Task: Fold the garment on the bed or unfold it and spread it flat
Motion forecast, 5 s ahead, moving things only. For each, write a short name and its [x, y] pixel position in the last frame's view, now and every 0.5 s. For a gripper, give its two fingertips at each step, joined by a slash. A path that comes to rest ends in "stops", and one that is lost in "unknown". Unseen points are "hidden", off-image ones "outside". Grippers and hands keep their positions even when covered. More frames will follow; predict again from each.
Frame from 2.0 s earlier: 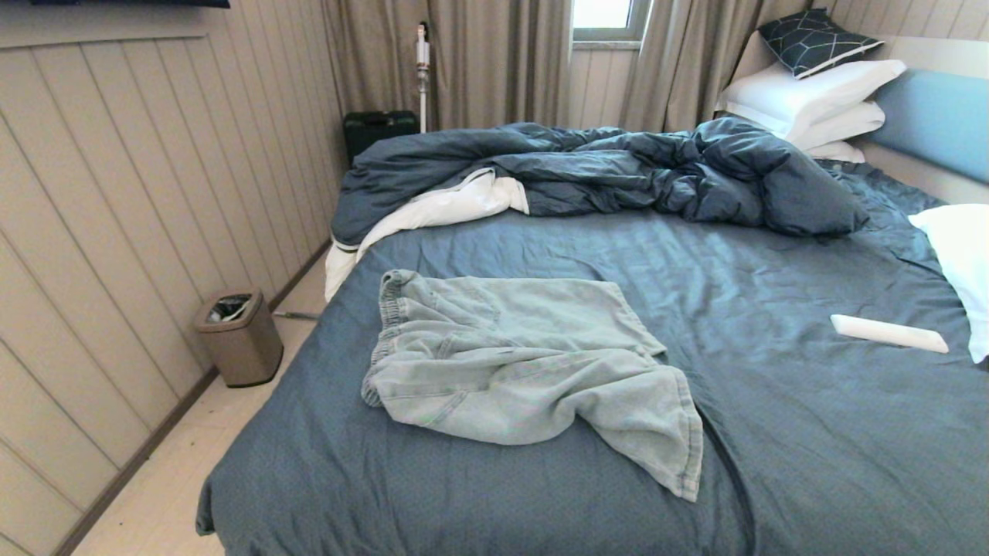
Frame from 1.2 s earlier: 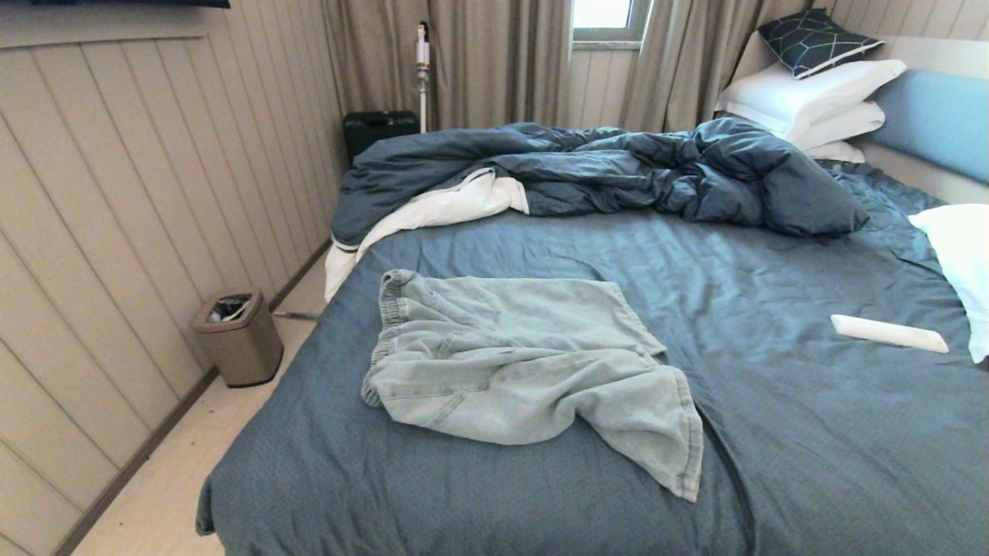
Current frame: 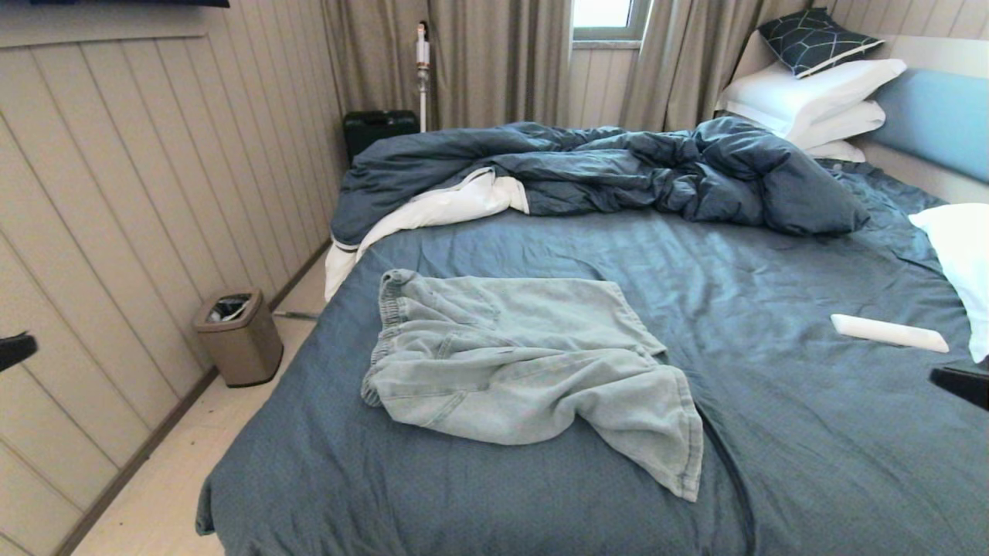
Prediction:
robot's left gripper: [34, 347]/[37, 346] [257, 391]/[259, 391] [351, 413]/[377, 410] [372, 388]/[416, 374] [367, 403]/[419, 387] stops
robot's right gripper: [921, 369]/[923, 369] [765, 426]/[767, 427] [731, 430]/[770, 449] [717, 429]/[780, 459] [710, 448]/[783, 482] [679, 441]/[749, 475] [652, 440]/[720, 467] [633, 417]/[698, 442] [618, 433]/[683, 455] [634, 448]/[684, 464] [657, 461]/[661, 462]

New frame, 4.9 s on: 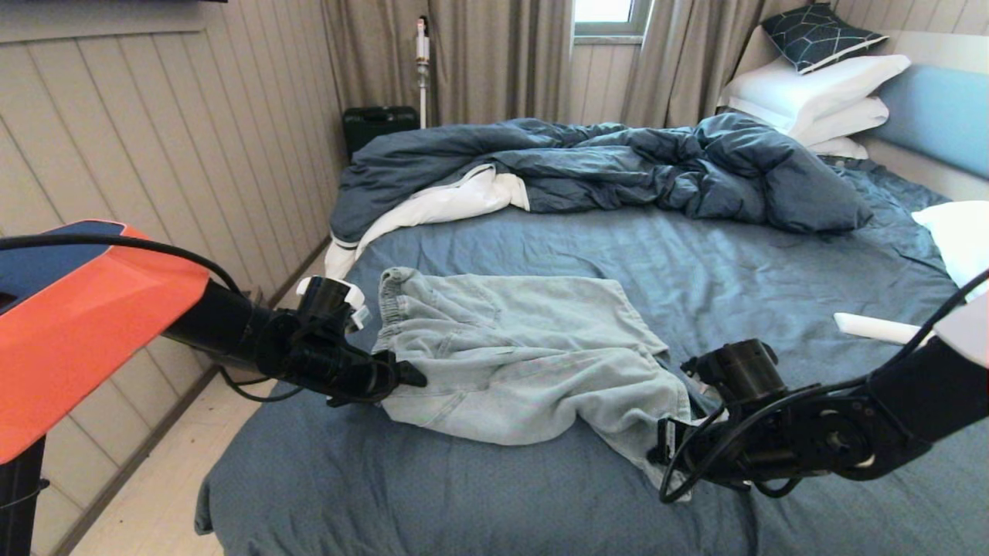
light blue denim shorts: [529, 363] [530, 364] [559, 389] [578, 408] [578, 408] [578, 410] [583, 424] [590, 448] [581, 465] [586, 442] [571, 389]
robot's left gripper: [370, 400]/[424, 384] [365, 409]/[422, 393] [343, 435]/[409, 421] [359, 437]/[423, 423] [383, 418]/[441, 407] [402, 424]/[432, 419] [404, 429]/[407, 428] [376, 454]/[380, 454] [354, 491]/[359, 491] [367, 397]/[371, 396] [401, 320]/[405, 319]
robot's right gripper: [653, 459]/[664, 462] [668, 449]/[672, 450] [741, 491]/[746, 493] [764, 527]/[769, 528] [761, 522]/[766, 523] [760, 523]/[765, 524] [765, 524]/[769, 525] outside outside [844, 505]/[849, 506] [760, 370]/[764, 373]

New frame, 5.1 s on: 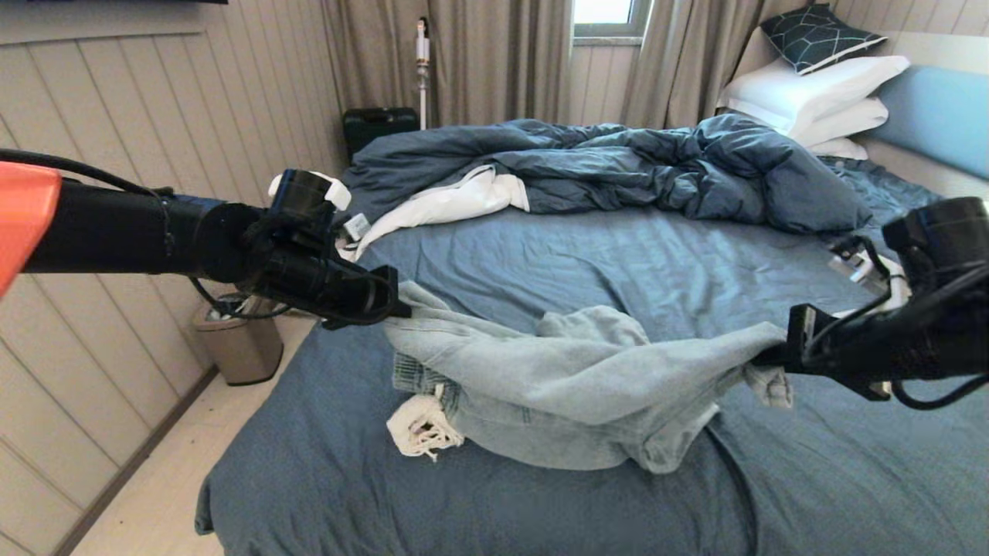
light blue denim shorts: [569, 381] [557, 377] [554, 378] [554, 379] [555, 380] [555, 380] [555, 380] [555, 380] [555, 380] [554, 372] [551, 365]
robot's left gripper: [399, 315]/[403, 314] [395, 321]/[399, 320] [396, 326]/[410, 322] [376, 305]/[414, 289] [349, 297]/[398, 273] [390, 363]/[424, 357] [451, 384]/[453, 384] [472, 376]/[474, 376] [471, 362]/[472, 362] [459, 383]/[461, 383] [458, 399]/[460, 399]
robot's right gripper: [755, 360]/[759, 363] [712, 331]/[716, 333] [685, 329]/[704, 339] [678, 311]/[720, 333] [697, 281]/[751, 311] [698, 344]/[729, 356] [639, 399]/[642, 399] [570, 416]/[573, 416] [548, 380]/[550, 380] [537, 341]/[539, 341] [546, 319]/[548, 319]

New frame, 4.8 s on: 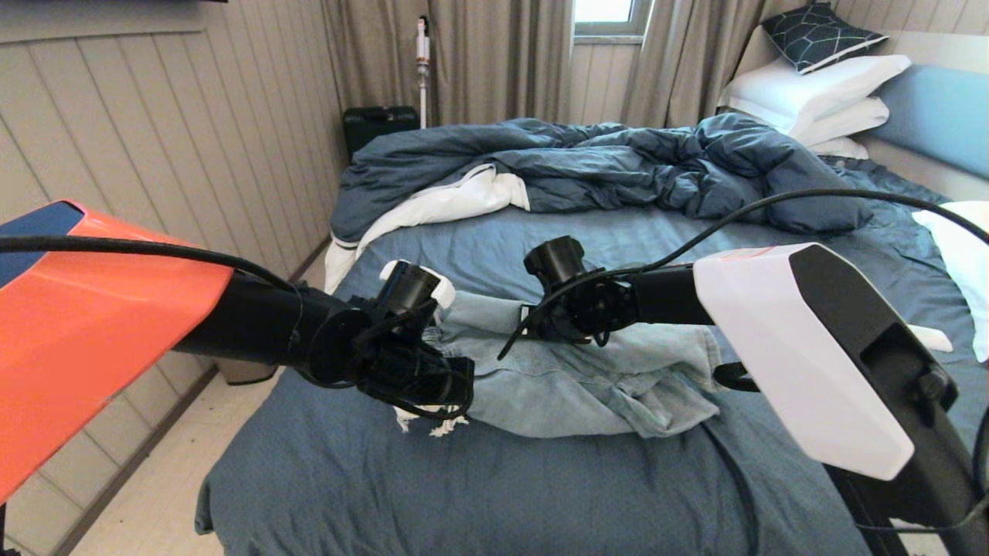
robot's left gripper: [460, 395]/[461, 395] [453, 408]/[454, 408] [426, 428]/[427, 428] [443, 371]/[444, 371] [437, 382]/[439, 382] [435, 383]/[437, 383] [434, 386]/[435, 386] [435, 386]/[436, 386] [435, 385]/[436, 385] [425, 372]/[427, 372] [422, 371]/[424, 371]
robot's right gripper: [542, 326]/[544, 326] [561, 292]/[563, 292] [636, 274]/[638, 275] [678, 361]/[680, 362] [661, 376]/[694, 383] [622, 384]/[678, 395] [581, 378]/[642, 391] [576, 391]/[640, 404] [567, 391]/[632, 404] [569, 392]/[623, 403] [594, 400]/[597, 401]

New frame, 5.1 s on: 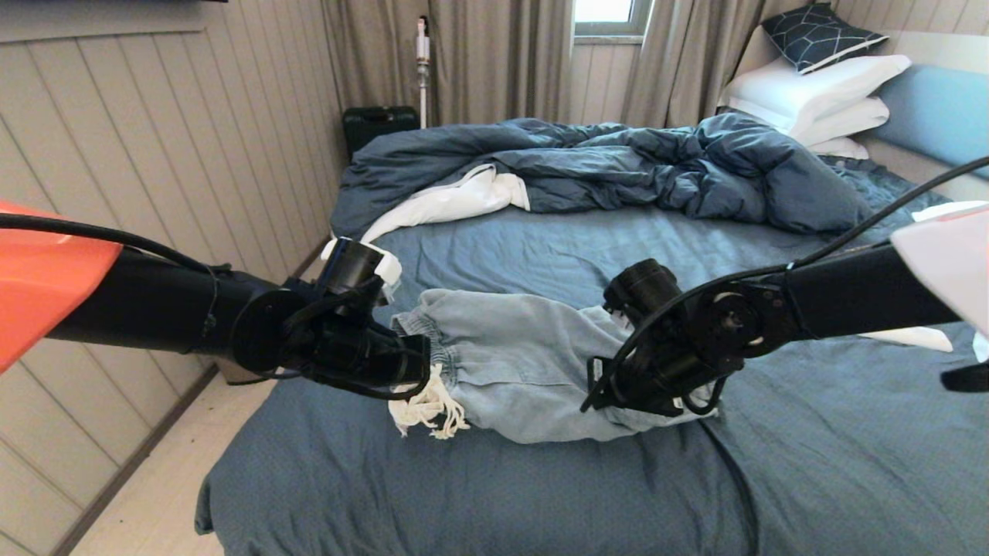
light blue denim shorts: [550, 366] [568, 391] [573, 401] [578, 410] [583, 419] stops
robot's left gripper: [420, 374]/[422, 374] [414, 385]/[416, 385] [416, 387]/[417, 387] [417, 385]/[418, 385] [435, 361]/[436, 361] [447, 378]/[449, 377] [482, 381]/[484, 381] [479, 383]/[480, 383] [444, 362]/[445, 362] [431, 353]/[432, 353] [432, 345]/[434, 344]
robot's right gripper: [602, 405]/[606, 405] [652, 444]/[656, 445] [638, 486]/[659, 486] [649, 464]/[708, 467] [718, 400]/[721, 401] [762, 404]/[764, 405] [734, 383]/[736, 384] [696, 390]/[698, 390] [702, 454]/[705, 454] [706, 440]/[708, 441] [691, 373]/[693, 373]

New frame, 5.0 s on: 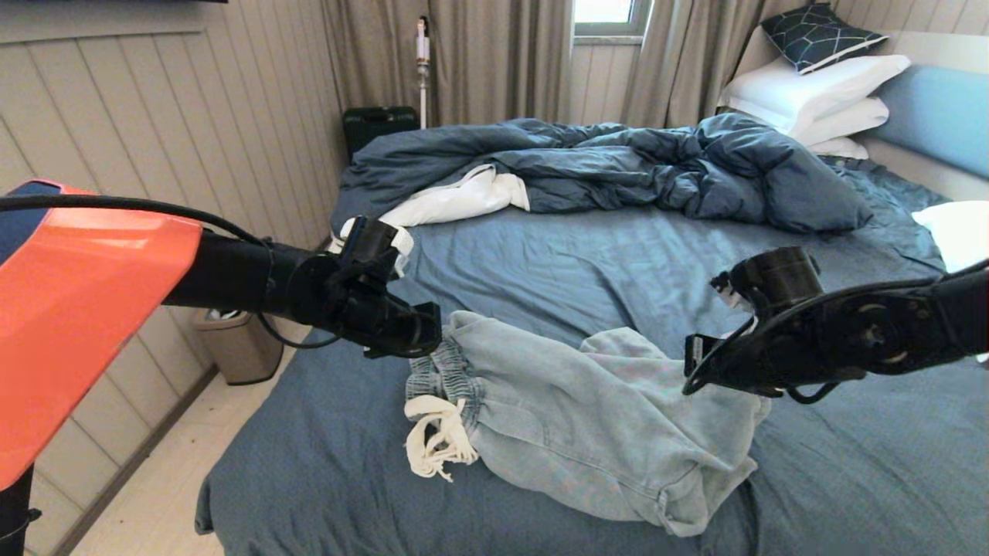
robot's right gripper: [691, 373]/[693, 373] [676, 372]/[678, 373] [645, 360]/[647, 360] [644, 320]/[646, 321] [695, 333]/[722, 338] [697, 346]/[750, 361] [680, 360]/[740, 384] [676, 361]/[708, 373] [679, 346]/[683, 347] [649, 297]/[653, 299] [648, 324]/[652, 325]

